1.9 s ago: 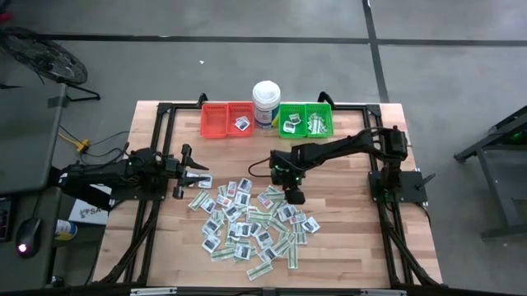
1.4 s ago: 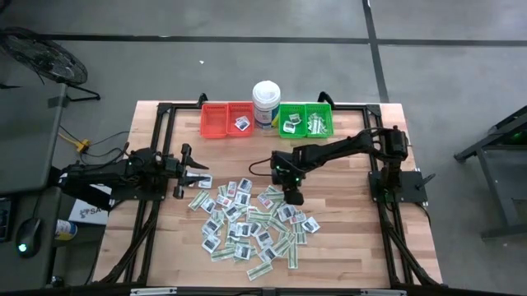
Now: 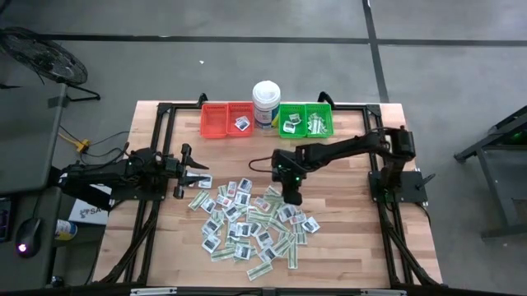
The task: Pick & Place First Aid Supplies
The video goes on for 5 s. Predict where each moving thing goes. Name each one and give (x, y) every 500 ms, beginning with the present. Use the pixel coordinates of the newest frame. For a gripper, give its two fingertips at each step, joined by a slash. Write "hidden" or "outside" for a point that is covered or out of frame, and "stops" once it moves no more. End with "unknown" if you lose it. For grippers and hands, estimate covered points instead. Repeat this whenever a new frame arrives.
robot's right gripper: (282, 196)/(282, 196) (284, 193)/(284, 193) (280, 192)/(280, 192) (278, 192)/(278, 192) (277, 192)/(277, 192) (278, 197)/(278, 197) (281, 205)/(280, 200) (276, 206)/(272, 197) (269, 210)/(266, 201) (269, 206)/(266, 197) (269, 205)/(268, 198)

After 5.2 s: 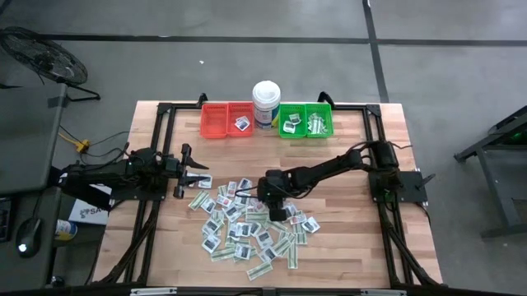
wrapped bandage strip: hidden hidden (273, 201) (277, 190) (281, 180) hidden hidden (318, 127) (317, 127) (315, 130) (311, 136)
robot's right gripper: (271, 203)/(270, 197) (272, 200)/(272, 199) (267, 196)/(267, 196) (262, 199)/(262, 199) (286, 170)/(286, 170) (305, 144)/(305, 144) (314, 125)/(314, 125) (309, 119)/(309, 119) (309, 122)/(311, 122) (304, 124)/(311, 123) (307, 131)/(313, 127)

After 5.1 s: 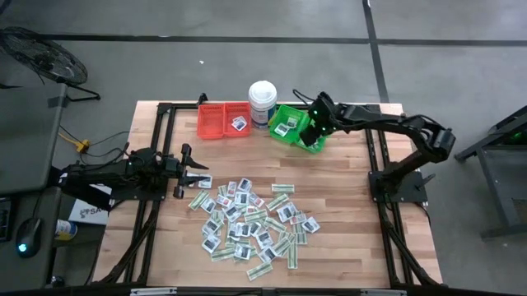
robot's right gripper: (308, 133)/(314, 129) (305, 161)/(309, 154) (287, 180)/(293, 177) (280, 191)/(287, 189) (275, 184)/(282, 182) (270, 191)/(279, 184) stops

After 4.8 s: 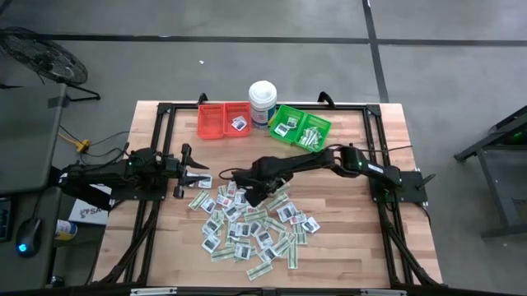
robot's right gripper: (268, 193)/(274, 188) (270, 196)/(279, 189) (269, 194)/(278, 187) (271, 194)/(279, 187) (272, 195)/(279, 187) (270, 198)/(277, 191) (270, 198)/(274, 194) (271, 197)/(271, 197) (277, 184)/(277, 184) (301, 155)/(301, 155) (318, 136)/(318, 136)

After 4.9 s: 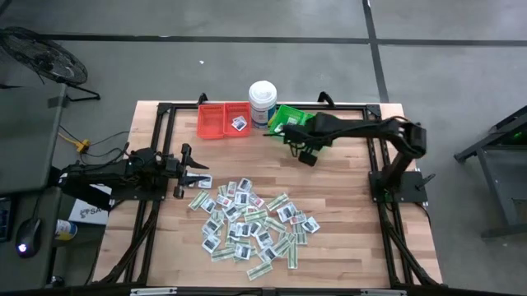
robot's right gripper: (316, 138)/(316, 138) (317, 138)/(317, 138) (315, 140)/(315, 138) (315, 135)/(320, 127) (315, 135)/(321, 129) (311, 138)/(317, 133) (312, 142)/(319, 133) (312, 173)/(321, 166) (289, 194)/(298, 190) (282, 199)/(291, 195) (278, 202)/(287, 198)

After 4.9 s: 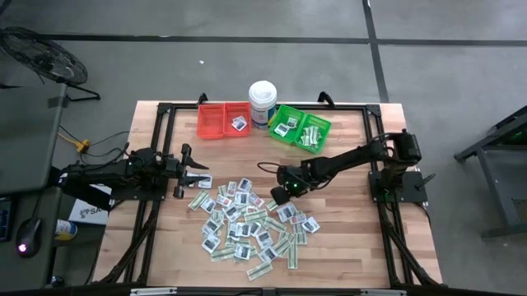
wrapped bandage strip: (278, 201) (272, 205) (268, 206) (267, 207) (267, 207) (271, 198) (276, 188) (290, 170) (304, 153) (311, 139) (312, 135)
robot's right gripper: (279, 202)/(288, 197) (274, 206)/(283, 203) (269, 207)/(277, 204) (267, 208)/(274, 206) (272, 207)/(273, 206) (274, 201)/(274, 201) (282, 184)/(282, 184) (299, 162)/(299, 162) (309, 148)/(309, 148) (321, 127)/(321, 127) (317, 127)/(317, 127)

